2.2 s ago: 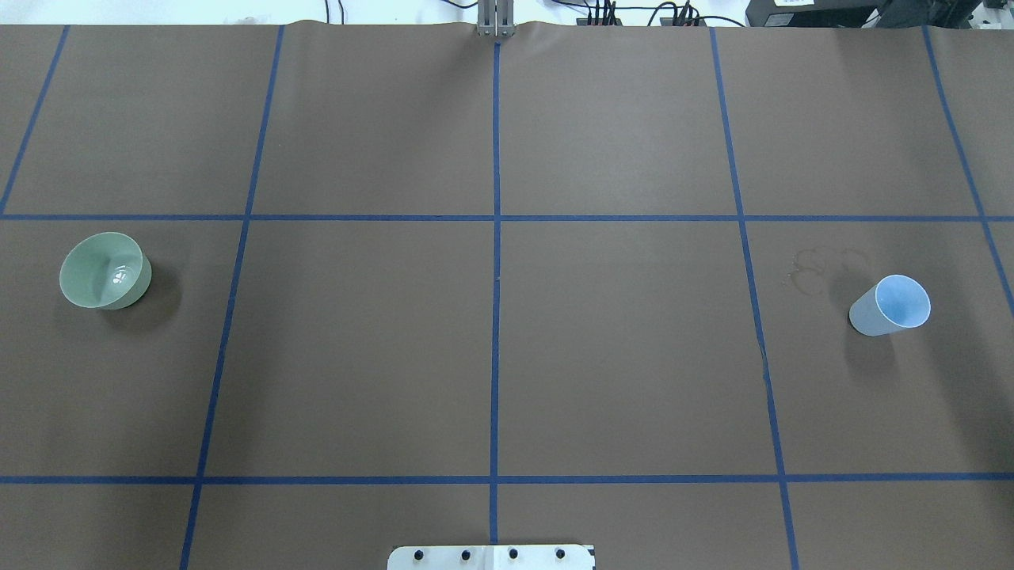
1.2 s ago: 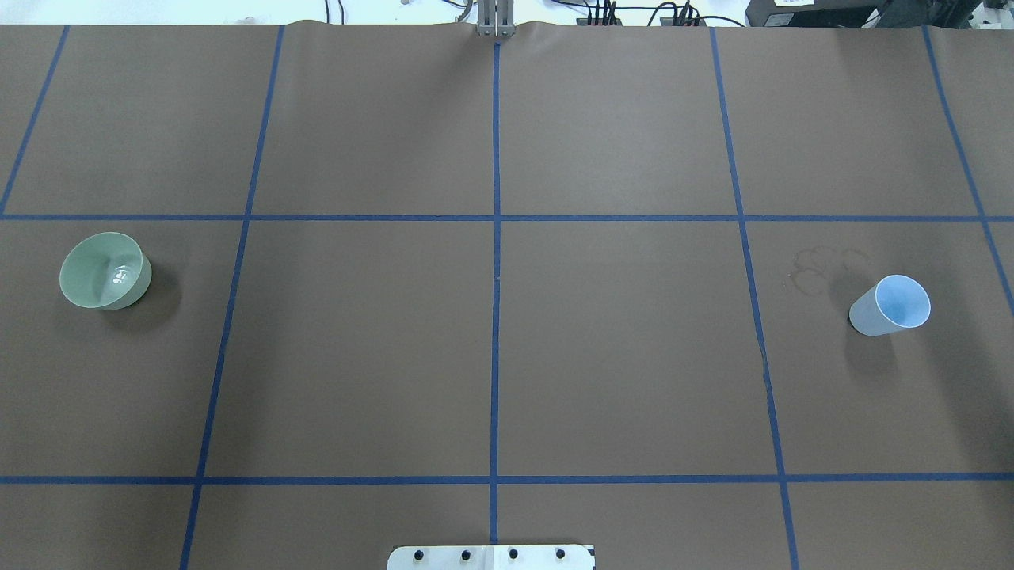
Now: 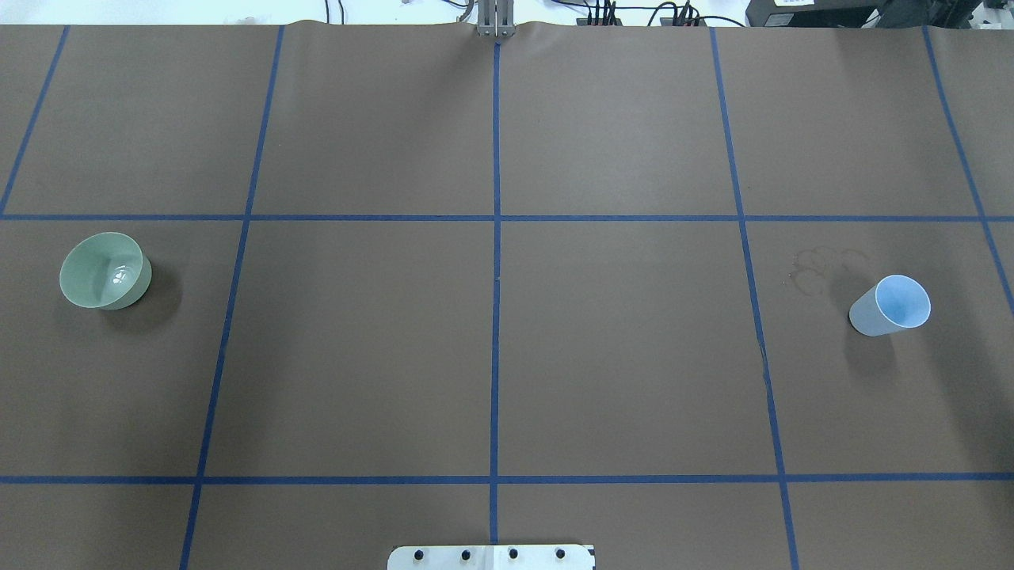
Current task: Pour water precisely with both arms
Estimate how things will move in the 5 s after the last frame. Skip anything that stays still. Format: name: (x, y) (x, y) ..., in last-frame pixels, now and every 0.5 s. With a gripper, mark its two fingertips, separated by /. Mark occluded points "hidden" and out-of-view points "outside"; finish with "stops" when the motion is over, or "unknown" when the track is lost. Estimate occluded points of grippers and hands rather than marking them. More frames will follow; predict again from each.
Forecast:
pale green bowl: (105, 271) (105, 271) (105, 271) (105, 271) (106, 270) (123, 261) (226, 234) (355, 237) (472, 265) (491, 263) (499, 262)
robot's left gripper: outside outside/(4, 271) (10, 258)/(61, 268) (37, 260)/(83, 269) (51, 261)/(88, 269) (90, 256)/(91, 256) (189, 222)/(191, 222) (360, 265)/(361, 264) (441, 281)/(442, 281) (460, 276)/(461, 275) (458, 275)/(462, 274)

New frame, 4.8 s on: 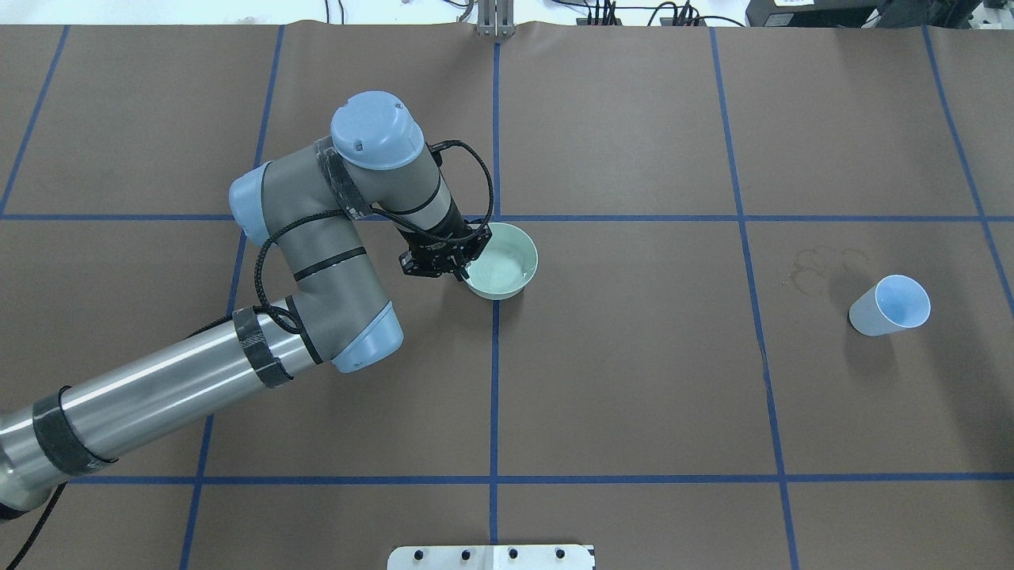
robot's left gripper: (460, 276)/(461, 275) (455, 275)/(465, 271) (446, 270)/(493, 246) (378, 293)/(437, 262) (360, 298)/(418, 268) (346, 301)/(403, 271) (332, 310)/(389, 282) stops
robot's right gripper: outside outside outside outside (946, 310)/(985, 282) (921, 321)/(963, 289) (916, 323)/(958, 294) (904, 331)/(943, 302) (907, 340)/(943, 303) (906, 345)/(942, 307) (900, 348)/(936, 312)

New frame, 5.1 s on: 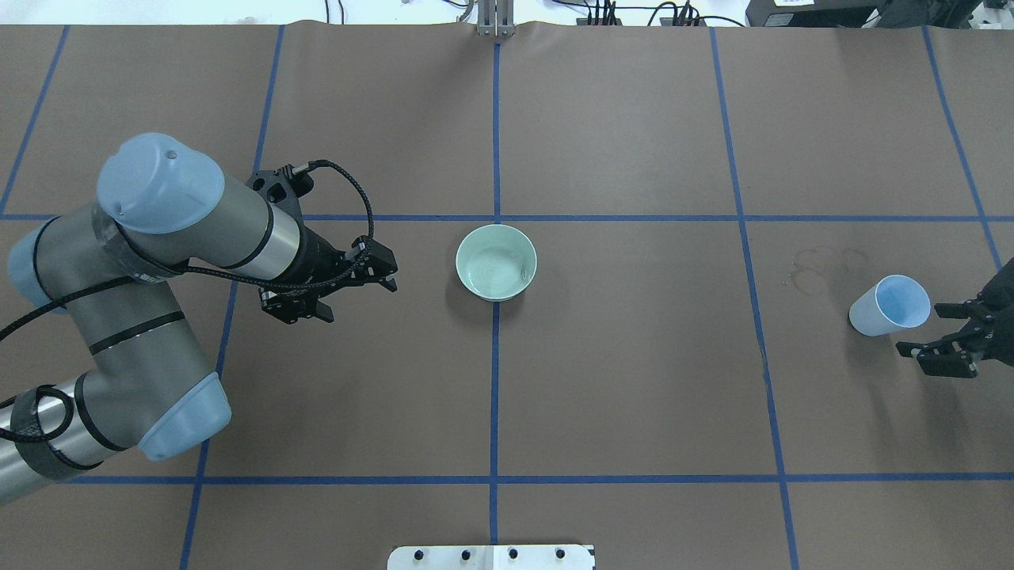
light blue cup: (890, 306) (890, 306) (890, 306) (890, 306) (890, 306) (890, 306) (890, 306) (889, 305) (877, 300) (841, 285) (781, 260)
robot's right gripper: (899, 347)/(936, 311) (892, 340)/(930, 307) (886, 336)/(924, 303) (878, 333)/(916, 300) (876, 328)/(914, 296) (871, 325)/(909, 295) (873, 322)/(910, 292) (867, 320)/(904, 290) (862, 316)/(892, 291) (839, 303)/(867, 279) (763, 259)/(797, 239)

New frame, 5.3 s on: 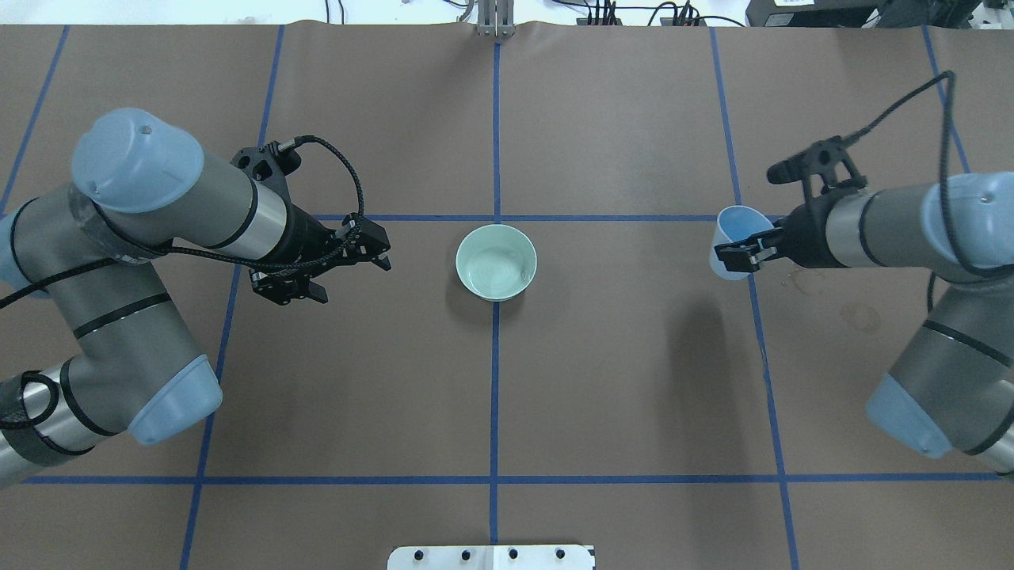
light blue cup: (740, 242) (640, 261) (548, 278) (543, 266) (539, 255) (532, 241) (526, 232) (524, 228) (526, 218) (530, 207) (559, 205)
robot's left gripper: (324, 291)/(381, 262) (315, 281)/(372, 251) (299, 281)/(356, 253) (239, 290)/(298, 272) (213, 292)/(272, 277) (209, 293)/(268, 278) stops
robot's right gripper: (681, 253)/(719, 233) (578, 283)/(617, 259) (518, 282)/(555, 253) (504, 275)/(534, 241) (512, 269)/(540, 233) (510, 255)/(533, 215) (515, 254)/(522, 209) (519, 258)/(516, 213) (525, 243)/(515, 198) (532, 233)/(517, 189) (533, 230)/(518, 185)

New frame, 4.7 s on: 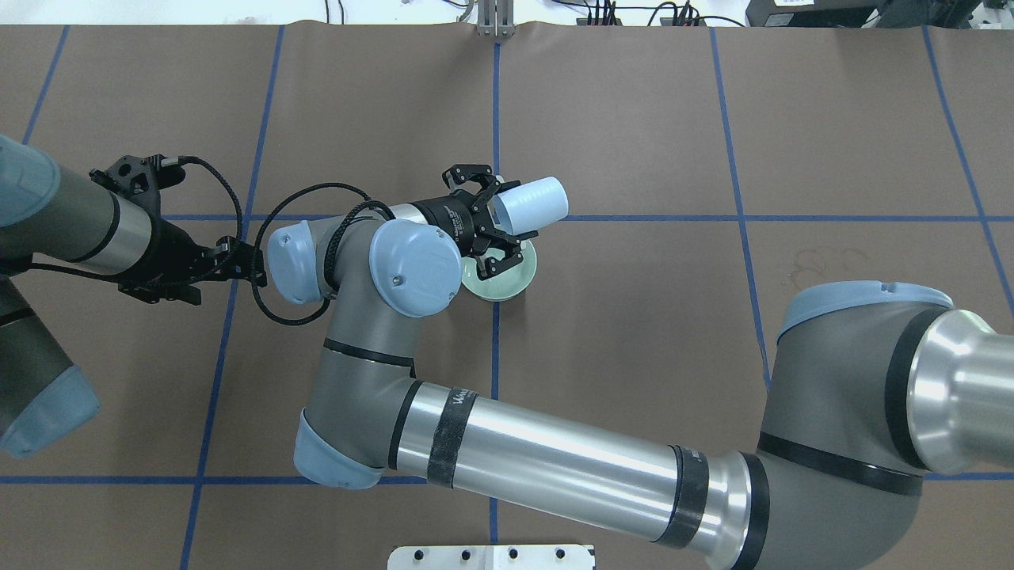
light blue cup: (531, 206) (580, 205) (648, 204) (719, 207) (796, 222) (874, 238) (953, 256) (929, 276) (905, 290) (889, 288) (881, 287)
robot's right gripper: (533, 232)/(517, 188) (538, 228)/(526, 181) (593, 235)/(606, 189) (718, 213)/(753, 175) (827, 228)/(872, 201) (894, 256)/(932, 237) (934, 266)/(969, 246) (908, 287)/(939, 266) (886, 300)/(915, 278) (866, 298)/(895, 276) (858, 296)/(886, 274)

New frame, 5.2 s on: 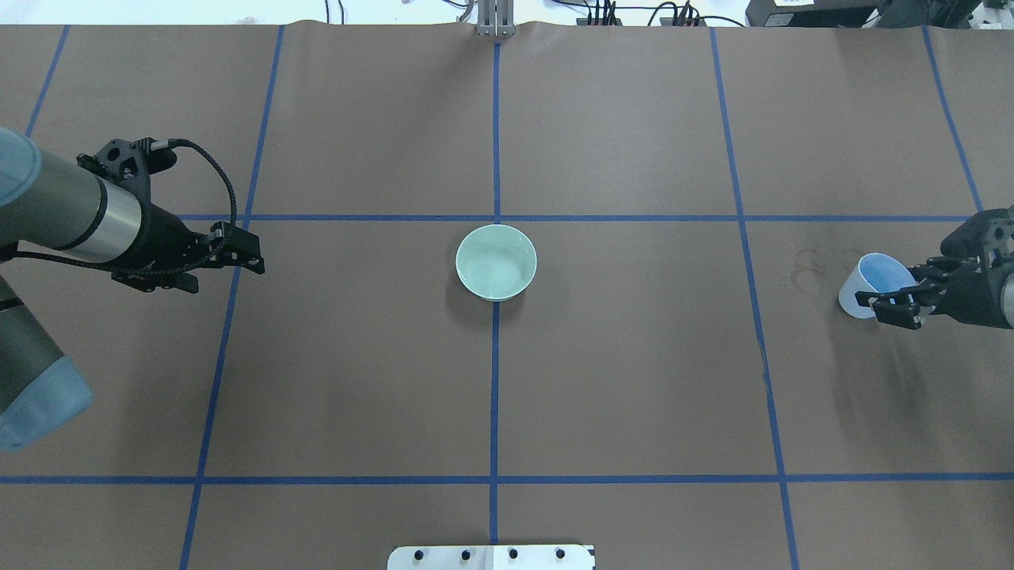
robot's left gripper: (199, 284)/(260, 267) (199, 284)/(260, 267) (199, 284)/(259, 268) (198, 285)/(259, 268) (197, 285)/(257, 268) (197, 285)/(257, 268) (237, 277)/(296, 259) (358, 272)/(417, 255) (416, 280)/(471, 265) (440, 277)/(472, 268) (456, 266)/(457, 265)
robot's right gripper: (858, 297)/(886, 275) (860, 296)/(889, 274) (863, 298)/(892, 276) (867, 305)/(907, 275) (898, 320)/(938, 288) (949, 331)/(991, 301) (993, 274)/outside outside outside stops

